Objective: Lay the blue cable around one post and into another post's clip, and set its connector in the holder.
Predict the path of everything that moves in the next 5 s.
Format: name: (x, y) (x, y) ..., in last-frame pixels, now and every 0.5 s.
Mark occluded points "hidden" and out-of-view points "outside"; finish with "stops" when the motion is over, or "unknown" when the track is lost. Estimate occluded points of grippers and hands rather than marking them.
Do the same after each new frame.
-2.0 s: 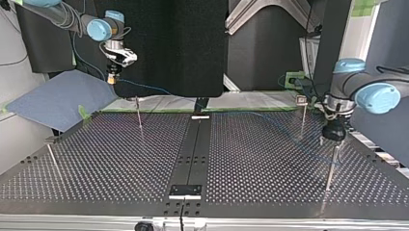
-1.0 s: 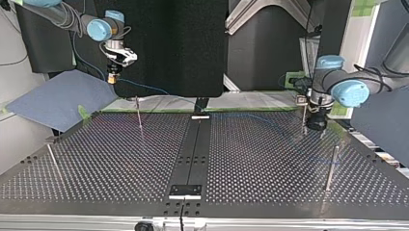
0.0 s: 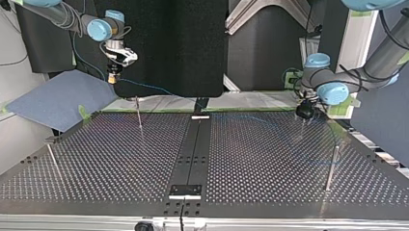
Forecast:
robot's left gripper: (303, 121) (320, 130) (318, 131) (313, 128) (303, 122) (302, 116) (302, 112) (298, 115) (293, 115) (293, 113) (296, 128)

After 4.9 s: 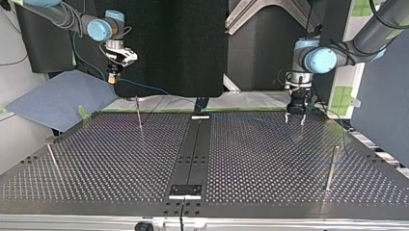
blue cable: (268, 121) (267, 119) (267, 119) (267, 120) (265, 126) (264, 130) (264, 130) (265, 130) (267, 124) stops
robot's left gripper: (294, 123) (292, 135) (297, 141) (297, 125) (304, 110) (300, 88) (300, 88) (298, 85) (291, 96) (286, 94) (295, 89)

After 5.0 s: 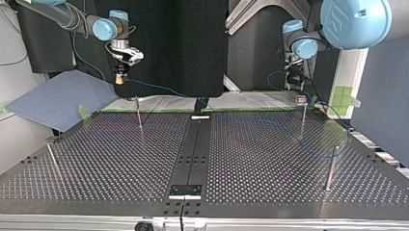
robot's left gripper: (295, 89) (311, 94) (315, 91) (319, 88) (310, 89) (310, 77) (306, 72) (311, 74) (330, 89) (360, 102) (400, 111)

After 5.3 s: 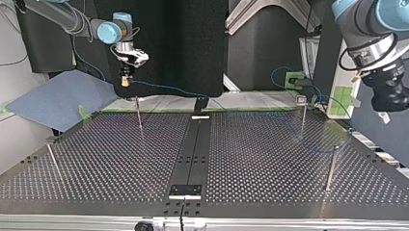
blue cable: (272, 116) (272, 116) (272, 116) (272, 116) (272, 116) (272, 116) (260, 98) (235, 73) (219, 68) stops
robot's left gripper: (401, 121) (396, 116) (365, 112) (351, 105) (347, 92) (344, 84) (351, 83) (358, 84) (361, 92) (322, 88) (288, 78)
robot's right gripper: (128, 82) (129, 82) (129, 82) (129, 82) (129, 82) (130, 82) (129, 82) (129, 82) (130, 82) (132, 85) (142, 97)

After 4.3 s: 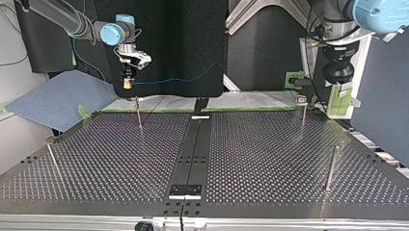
blue cable: (219, 65) (219, 68) (220, 70) (220, 71) (219, 69) (220, 71) (221, 78) (224, 82) (226, 84) (228, 86) (229, 87)
robot's left gripper: (337, 90) (299, 83) (272, 73) (250, 80) (242, 85) (230, 86) (219, 87) (217, 91) (219, 95) (224, 101) (230, 103)
robot's right gripper: (130, 84) (138, 90) (152, 105) (162, 108) (159, 110) (165, 112) (175, 114) (184, 112) (190, 110) (194, 107) (193, 106)

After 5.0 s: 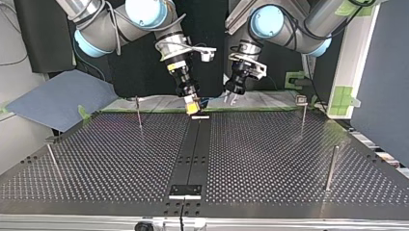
blue cable: (229, 87) (244, 91) (259, 94) (276, 99) (289, 105) (300, 115) (311, 122) (321, 129) (329, 136) (326, 136) (323, 135)
robot's left gripper: (230, 103) (236, 105) (262, 113) (302, 121) (329, 128) (344, 139) (361, 156) (383, 172) (389, 184) (375, 178) (363, 173)
robot's right gripper: (193, 106) (191, 107) (183, 110) (183, 115) (192, 125) (211, 128) (219, 140) (233, 147) (242, 152) (236, 153) (229, 152)

